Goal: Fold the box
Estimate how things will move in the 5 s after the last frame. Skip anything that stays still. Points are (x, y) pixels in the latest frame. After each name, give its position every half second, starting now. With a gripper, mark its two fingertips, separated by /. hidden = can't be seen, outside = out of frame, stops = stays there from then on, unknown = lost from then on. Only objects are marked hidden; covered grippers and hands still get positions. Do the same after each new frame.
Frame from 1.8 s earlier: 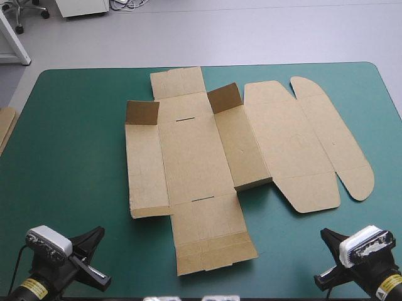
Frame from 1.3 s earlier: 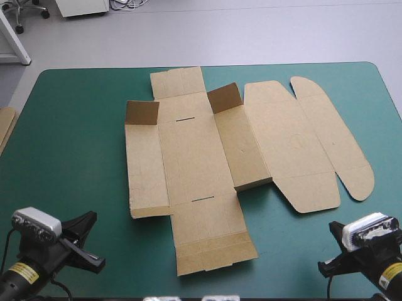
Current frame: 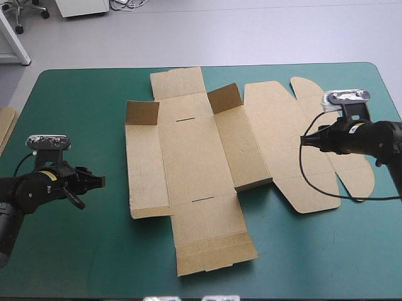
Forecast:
brown cardboard box: (237, 161) (237, 161) (237, 161) (237, 161) (238, 161) (238, 162) (239, 164) (234, 170) (218, 173) (205, 173) (200, 174)
left gripper: (103, 179)/(102, 184) (120, 182)/(116, 187) (135, 192)/(127, 199) (140, 192)/(133, 198) (145, 192)/(140, 195) (146, 187)/(144, 190) (143, 177)/(142, 180) (134, 162)/(133, 165) (122, 137)/(121, 141) (131, 118)/(130, 119) (148, 108)/(149, 105)
right gripper: (309, 139)/(311, 142) (301, 135)/(303, 139) (299, 137)/(301, 140) (298, 137)/(301, 140) (298, 137)/(301, 140) (298, 137)/(301, 140) (298, 137)/(301, 140) (297, 137)/(300, 140) (297, 137)/(299, 140) (301, 134)/(304, 137) (304, 136)/(306, 139)

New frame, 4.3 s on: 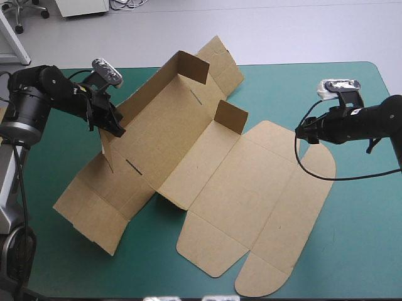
brown cardboard box: (206, 173) (203, 173) (195, 177) (198, 176) (209, 182) (222, 189) (223, 189) (225, 189) (225, 192) (226, 194) (226, 195)
left gripper: (123, 122)/(122, 125) (146, 112)/(146, 108) (153, 102)/(153, 99) (158, 99)/(158, 96) (170, 108)/(170, 105) (183, 119)/(183, 115) (186, 122)/(185, 118) (188, 124)/(187, 119) (189, 127)/(188, 119) (190, 130)/(188, 120) (191, 135)/(189, 121)
right gripper: (300, 133)/(302, 136) (304, 135)/(306, 138) (304, 137)/(306, 140) (306, 134)/(308, 138) (315, 124)/(318, 127) (326, 112)/(329, 115) (316, 70)/(318, 73) (303, 88)/(307, 91) (298, 108)/(301, 109) (292, 128)/(294, 127) (288, 142)/(291, 140)

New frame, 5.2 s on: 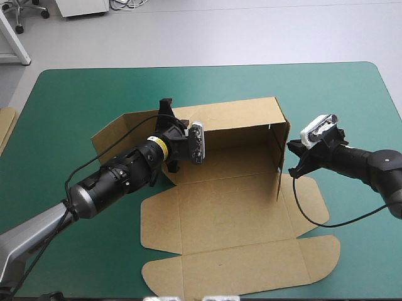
brown cardboard box: (226, 195) (226, 195) (226, 195) (226, 195) (226, 195) (229, 198) (234, 204) (236, 208) (230, 206) (232, 204) (237, 198)
left gripper: (191, 138)/(189, 122) (192, 142)/(190, 124) (192, 142)/(190, 124) (192, 142)/(190, 124) (192, 142)/(191, 124) (199, 144)/(196, 126) (213, 150)/(206, 130) (199, 143)/(194, 126) (117, 120)/(118, 112) (64, 122)/(60, 113) (62, 121)/(55, 113)
right gripper: (287, 145)/(291, 142) (278, 150)/(291, 137) (271, 144)/(288, 132) (267, 139)/(283, 129) (271, 133)/(283, 128) (273, 132)/(281, 129) (270, 133)/(279, 130) (269, 134)/(277, 130) (271, 133)/(278, 131) (273, 128)/(280, 128) (276, 117)/(283, 118)

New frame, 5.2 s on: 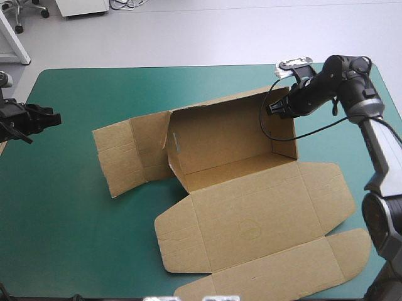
brown cardboard box: (240, 196) (239, 192) (236, 185) (232, 181) (233, 183) (235, 187) (238, 186) (245, 158) (248, 128) (245, 129) (255, 134)
left gripper: (60, 120)/(53, 113) (63, 117)/(57, 112) (66, 116)/(61, 111) (71, 117)/(67, 112) (75, 118)/(70, 112) (74, 118)/(70, 113) (74, 119)/(69, 113) (75, 126)/(71, 122) (90, 135)/(89, 132) (132, 125)/(131, 121) (162, 104)/(162, 100)
right gripper: (278, 112)/(284, 113) (268, 108)/(278, 112) (269, 118)/(279, 121) (268, 129)/(277, 129) (263, 128)/(272, 127) (264, 122)/(272, 121) (267, 115)/(275, 114) (289, 94)/(296, 93) (310, 68)/(316, 68) (308, 63)/(314, 63) (306, 68)/(312, 68)

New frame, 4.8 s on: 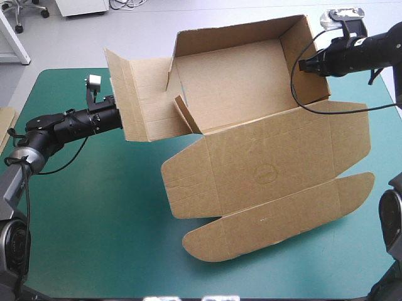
brown cardboard box: (252, 134) (260, 135) (257, 138) (254, 140) (240, 146) (226, 154) (211, 155) (201, 163) (210, 172) stops
left gripper: (155, 110)/(154, 107) (174, 94)/(174, 90) (184, 94)/(179, 94) (193, 94)/(184, 99) (188, 96)/(178, 102) (173, 104)/(161, 108) (166, 106)/(153, 109) (158, 108)/(150, 108) (167, 116)/(161, 116) (168, 119)/(163, 119) (168, 119)/(162, 119)
right gripper: (307, 68)/(313, 68) (305, 69)/(312, 69) (302, 72)/(308, 72) (298, 74)/(305, 74) (285, 80)/(291, 80) (268, 90)/(275, 89) (260, 93)/(267, 92) (254, 105)/(260, 105) (256, 113)/(262, 113) (253, 116)/(260, 116) (250, 118)/(260, 117)

